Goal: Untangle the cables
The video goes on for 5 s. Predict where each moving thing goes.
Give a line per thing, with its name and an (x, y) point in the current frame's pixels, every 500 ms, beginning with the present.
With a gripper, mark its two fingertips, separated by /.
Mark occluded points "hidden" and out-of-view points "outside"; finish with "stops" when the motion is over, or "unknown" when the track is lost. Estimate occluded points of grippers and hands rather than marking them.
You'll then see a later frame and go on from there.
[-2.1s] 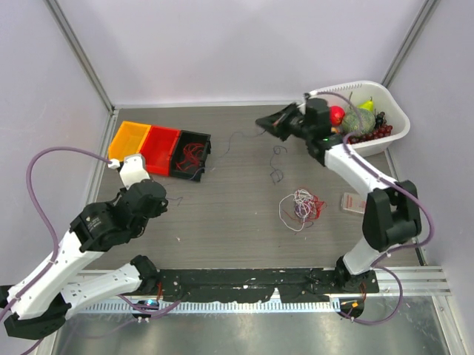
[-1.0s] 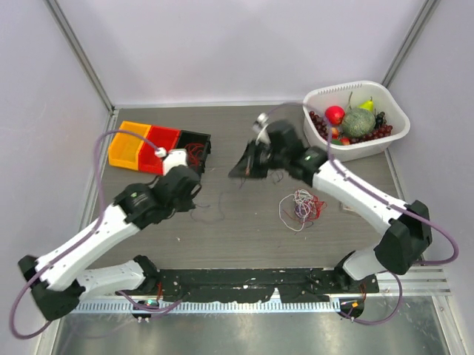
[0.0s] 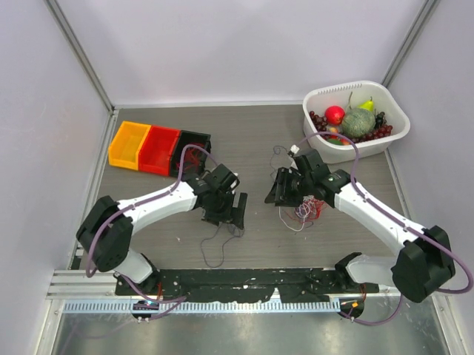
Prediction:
long purple cable: (221, 242) (221, 242) (227, 204) (185, 138) (168, 131) (161, 140) (159, 148) stops
short purple cable: (278, 164) (278, 164) (278, 164) (278, 164) (278, 164) (278, 164) (278, 164) (278, 164) (278, 164) (270, 176) (241, 216)
robot's left gripper: (219, 224)/(242, 226) (225, 221)/(242, 224) (228, 192)/(228, 192) (178, 120)/(178, 120) (154, 110)/(154, 110) (160, 121)/(160, 121) (155, 140)/(159, 138) (157, 144)/(175, 137) (196, 210)/(213, 207) (193, 211)/(210, 208) (215, 190)/(228, 190)
robot's right gripper: (266, 201)/(275, 203) (275, 202)/(283, 204) (279, 202)/(288, 204) (279, 199)/(288, 201) (280, 195)/(289, 197) (283, 190)/(291, 192) (287, 193)/(296, 194) (280, 189)/(291, 191) (271, 170)/(284, 170) (262, 180)/(262, 180) (228, 210)/(228, 210)

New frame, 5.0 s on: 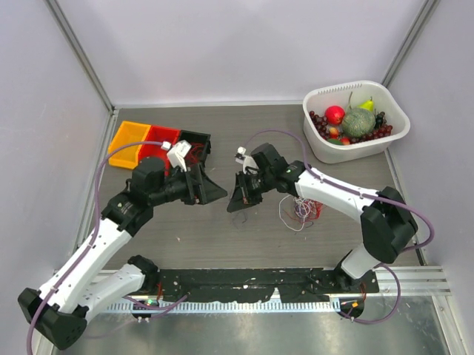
short purple cable: (241, 216) (243, 212) (242, 217) (237, 228) (226, 238) (222, 240) (222, 240) (220, 241) (220, 242) (223, 221) (203, 168)
robot's left gripper: (213, 191)/(226, 191) (232, 183)/(241, 187) (237, 182)/(244, 186) (208, 183)/(222, 179) (203, 204)/(224, 201) (219, 221)/(239, 233) (221, 231)/(235, 245) (231, 236)/(241, 246) (225, 239)/(235, 249) (232, 230)/(232, 230) (211, 157)/(211, 157)
robot's right gripper: (229, 210)/(229, 210) (232, 203)/(232, 203) (234, 202)/(234, 202) (234, 210)/(235, 210) (251, 192)/(265, 193) (274, 205)/(288, 207) (274, 205)/(288, 207) (274, 205)/(288, 207) stops

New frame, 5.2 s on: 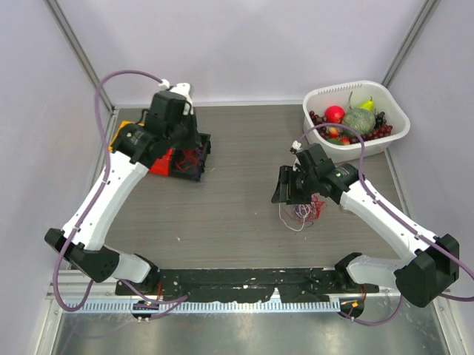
short purple cable: (194, 148) (170, 131) (157, 122) (158, 125) (159, 138) (158, 150) stops
tangled cable bundle: (304, 209) (304, 209) (304, 209) (304, 209) (304, 209) (304, 209) (304, 209) (300, 209) (276, 213) (265, 216) (267, 215)
white cable: (295, 211) (295, 211) (295, 211) (295, 211) (295, 211) (295, 211) (295, 211) (292, 211) (269, 215) (258, 218) (256, 214)
red cable: (311, 207) (311, 207) (311, 207) (311, 207) (311, 207) (311, 207) (311, 207) (308, 208) (283, 214) (270, 217) (271, 215)
robot's left gripper: (199, 138)/(199, 138) (157, 86)/(157, 86) (151, 77)/(151, 77) (150, 90)/(150, 90) (150, 114)/(150, 114) (157, 147)/(158, 146) (161, 142)/(177, 136) (219, 207)/(238, 209) (224, 225)/(242, 225) (241, 220)/(249, 220) (243, 218)/(243, 219)
robot's right gripper: (273, 201)/(286, 202) (272, 200)/(285, 201) (274, 200)/(287, 200) (273, 198)/(286, 199) (274, 198)/(287, 199) (274, 196)/(287, 198) (275, 194)/(288, 197) (314, 201)/(325, 206) (270, 214)/(281, 217) (271, 215)/(283, 218) (261, 216)/(272, 218)

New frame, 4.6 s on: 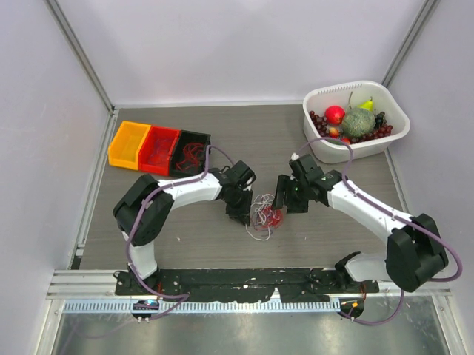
tangled cable bundle: (265, 216) (267, 215) (285, 207) stops
white cable: (258, 218) (255, 212) (161, 113) (200, 143) (144, 98) (130, 100) (120, 102) (118, 102) (115, 107) (112, 106) (111, 106)
red cable: (270, 217) (272, 215) (293, 210) stops
robot's left gripper: (245, 223)/(249, 223) (239, 206)/(239, 206) (154, 104)/(154, 104) (179, 119)/(180, 119) (128, 84)/(128, 84) (98, 71)/(99, 71) (94, 85)/(94, 85) (95, 88)/(95, 87) (96, 100)/(96, 100) (88, 92)/(88, 91) (86, 90)/(86, 90)
robot's right gripper: (272, 209)/(286, 212) (264, 217)/(273, 218) (283, 210)/(295, 212) (282, 200)/(297, 201) (284, 199)/(298, 201) (284, 200)/(298, 202) (281, 196)/(296, 198) stops

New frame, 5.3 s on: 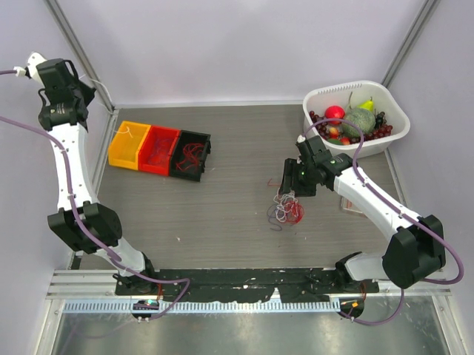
tangled cable bundle: (285, 209) (285, 209) (285, 209) (285, 209) (284, 209) (249, 225) (247, 226) (247, 226) (247, 226) (248, 224) (250, 220)
white cable: (111, 109) (121, 131) (129, 145) (127, 147) (127, 147) (127, 147) (127, 147) (127, 147) (127, 147) (127, 147) hidden
red cable: (291, 208) (291, 208) (291, 208) (291, 208) (290, 209) (256, 224) (254, 225) (254, 225) (254, 225) (255, 218) (258, 190)
robot's left gripper: (86, 91)/(86, 91) (102, 120)/(102, 120) (119, 141)/(120, 139) (116, 155)/(133, 139) (216, 202)/(234, 203) (238, 211)/(254, 212) (259, 225)/(265, 227) (257, 219)/(264, 223) (257, 225)/(259, 226) (264, 210)/(264, 210) (264, 151)/(264, 151)
robot's right gripper: (281, 192)/(295, 195) (281, 192)/(295, 195) (283, 193)/(297, 196) (294, 191)/(308, 194) (290, 209)/(298, 210) (260, 217)/(272, 218) (275, 221)/(286, 225) (273, 224)/(283, 228) (273, 224)/(283, 228) (263, 221)/(274, 224) (258, 190)/(268, 191)

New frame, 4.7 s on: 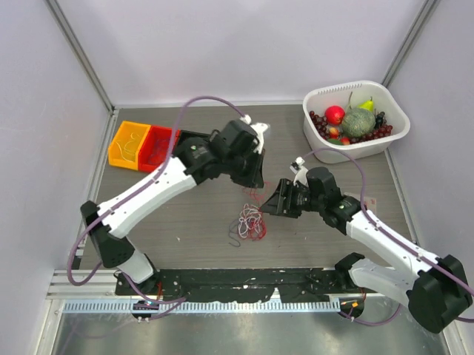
tangled cable bundle: (249, 223) (251, 217) (246, 225) (231, 233) (222, 239) (230, 217) (239, 202) (243, 201) stops
red cable: (256, 212) (260, 169) (245, 135) (215, 125) (227, 125) (228, 109) (221, 91) (210, 120) (199, 102) (181, 110) (185, 138)
robot's left gripper: (263, 185)/(263, 185) (264, 120)/(264, 120) (252, 66)/(252, 67) (179, 25)/(179, 25) (232, 33)/(232, 33) (219, 22)/(219, 22) outside (191, 30)/(191, 30) (175, 28)/(175, 27) (165, 39)/(165, 39) (180, 109)/(181, 108)
robot's right gripper: (260, 209)/(270, 211) (251, 180)/(261, 181) (242, 197)/(252, 201) (257, 215)/(269, 218) (234, 218)/(243, 209) (222, 191)/(235, 185) (244, 212)/(259, 208) (253, 201)/(268, 197) (270, 205)/(286, 203) stops

